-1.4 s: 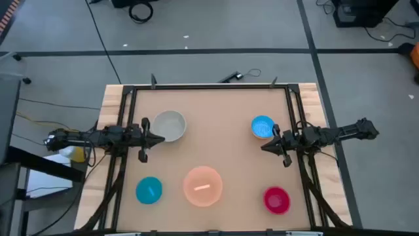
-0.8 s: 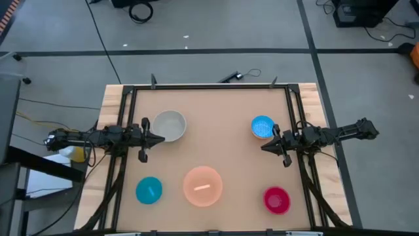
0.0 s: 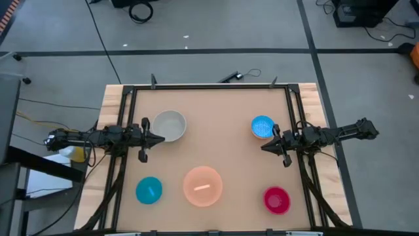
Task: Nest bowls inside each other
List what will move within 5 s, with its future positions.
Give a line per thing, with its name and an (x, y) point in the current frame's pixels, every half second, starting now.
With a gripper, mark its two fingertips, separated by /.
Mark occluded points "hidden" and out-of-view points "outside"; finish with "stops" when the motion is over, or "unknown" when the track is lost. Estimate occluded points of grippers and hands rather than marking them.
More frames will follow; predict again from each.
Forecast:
robot's left gripper: (165, 139)/(164, 140) (165, 139)/(164, 140) (163, 136)/(162, 137) (166, 136)/(166, 137) (170, 127)/(171, 128) (172, 129)/(172, 130) (171, 127)/(173, 133) (171, 143)/(171, 149) (179, 142)/(180, 148) (192, 150)/(192, 158) (196, 158)/(196, 167)
robot's right gripper: (261, 149)/(261, 147) (261, 149)/(261, 147) (264, 132)/(264, 131) (260, 112)/(260, 112) (242, 108)/(243, 108) (228, 101)/(232, 97) (209, 94)/(214, 88) (192, 95)/(196, 89) (198, 110)/(200, 103) (215, 121)/(216, 114) (230, 134)/(232, 127)

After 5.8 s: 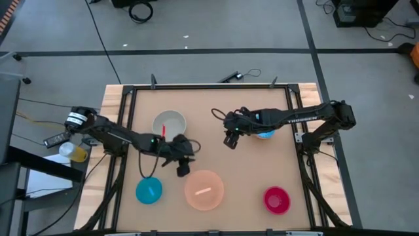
gray bowl: (170, 126) (170, 126) (169, 125) (184, 147) (196, 169) (201, 181) stops
teal bowl: (149, 190) (149, 190) (149, 190) (149, 190) (149, 190) (149, 190) (149, 190) (149, 190) (149, 189) (149, 187) (156, 185)
robot's left gripper: (195, 155)/(196, 159) (180, 137)/(182, 143) (174, 135)/(177, 140) (183, 149)/(183, 149) (190, 198)/(190, 199) (196, 195)/(194, 198) (193, 184)/(192, 193) (154, 176)/(156, 184) (146, 172)/(148, 179) (145, 173)/(147, 178) (155, 170)/(155, 171)
robot's right gripper: (225, 132)/(229, 125) (229, 135)/(233, 128) (228, 132)/(232, 125) (230, 131)/(234, 124) (231, 133)/(235, 126) (231, 137)/(235, 129) (227, 146)/(230, 139) (229, 145)/(233, 138) (262, 137)/(267, 130) (258, 138)/(263, 131) (267, 135)/(272, 128)

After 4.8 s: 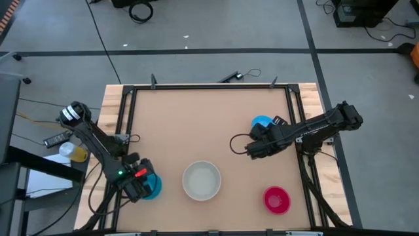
teal bowl: (149, 186) (167, 183) (186, 179) (201, 178) (202, 183) stops
light blue patterned bowl: (263, 127) (263, 127) (263, 127) (263, 127) (263, 127) (258, 129) (235, 142) (231, 146) (228, 147) (216, 153) (205, 159)
robot's left gripper: (148, 175)/(148, 175) (167, 163)/(167, 163) (200, 164)/(200, 164) (202, 160)/(202, 167) (202, 148)/(203, 156) (202, 148)/(202, 157) (212, 150)/(210, 159) (224, 152)/(221, 159) (222, 151)/(219, 157) (216, 151)/(216, 151) (196, 167)/(196, 167)
robot's right gripper: (262, 137)/(267, 131) (268, 136)/(274, 129) (266, 135)/(272, 128) (268, 135)/(273, 129) (256, 141)/(260, 135) (257, 136)/(257, 135) (237, 155)/(237, 155) (235, 159)/(235, 159) (234, 159)/(234, 159) (229, 152)/(228, 151) (232, 130)/(234, 126)

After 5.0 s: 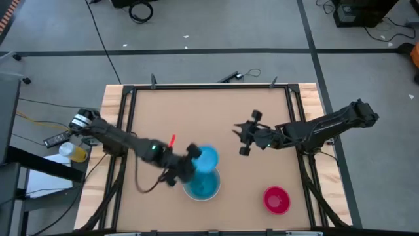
light blue patterned bowl: (205, 159) (202, 181) (204, 174) stops
magenta bowl: (277, 201) (277, 201) (277, 201) (277, 201) (278, 206) (278, 208) (278, 208) (247, 182) (228, 159) (225, 151) (225, 146)
robot's left gripper: (196, 167)/(196, 167) (193, 188)/(193, 188) (199, 179)/(196, 183) (206, 158)/(205, 168) (208, 156)/(208, 165) (207, 153)/(208, 162) (208, 153)/(209, 162) (208, 151)/(209, 160) (216, 155)/(213, 163) (216, 149)/(214, 156) (218, 151)/(216, 155)
robot's right gripper: (232, 130)/(234, 126) (239, 128)/(241, 123) (256, 151)/(257, 146) (271, 179)/(271, 172) (275, 190)/(275, 183) (278, 197)/(277, 190) (277, 202)/(275, 196) (244, 172)/(244, 171) (225, 149)/(226, 147) (226, 143)/(226, 142) (225, 137)/(226, 136)

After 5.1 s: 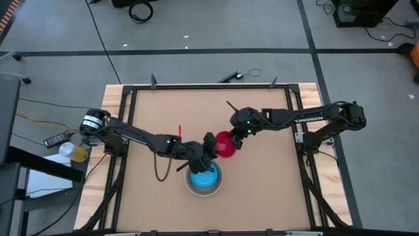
magenta bowl: (225, 145) (224, 146) (213, 156) (205, 173) (204, 176) stops
robot's left gripper: (220, 152)/(217, 155) (218, 152)/(217, 153) (209, 164)/(209, 164) (200, 187)/(200, 188) (202, 176)/(199, 185) (197, 151)/(197, 161) (184, 131)/(186, 138) (169, 125)/(170, 130) (162, 125)/(163, 129) (162, 128)/(162, 132) (163, 130)/(164, 134)
robot's right gripper: (226, 137)/(226, 136) (226, 141)/(227, 140) (224, 138)/(225, 134) (230, 134)/(232, 128) (233, 132)/(236, 125) (237, 150)/(239, 142) (240, 141)/(243, 135) (259, 134)/(259, 134) (263, 136)/(263, 135) (265, 136)/(265, 136) (265, 140)/(265, 140)

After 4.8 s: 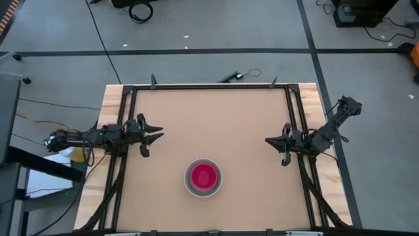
robot's right gripper: (266, 139)/(266, 139) (265, 141)/(265, 141) (265, 149)/(265, 148) (267, 146)/(267, 146) (267, 146)/(267, 146) (267, 146)/(267, 146) (267, 146)/(267, 146) (267, 146)/(267, 145) (267, 142)/(267, 141) (267, 149)/(267, 148) (267, 149)/(267, 148)

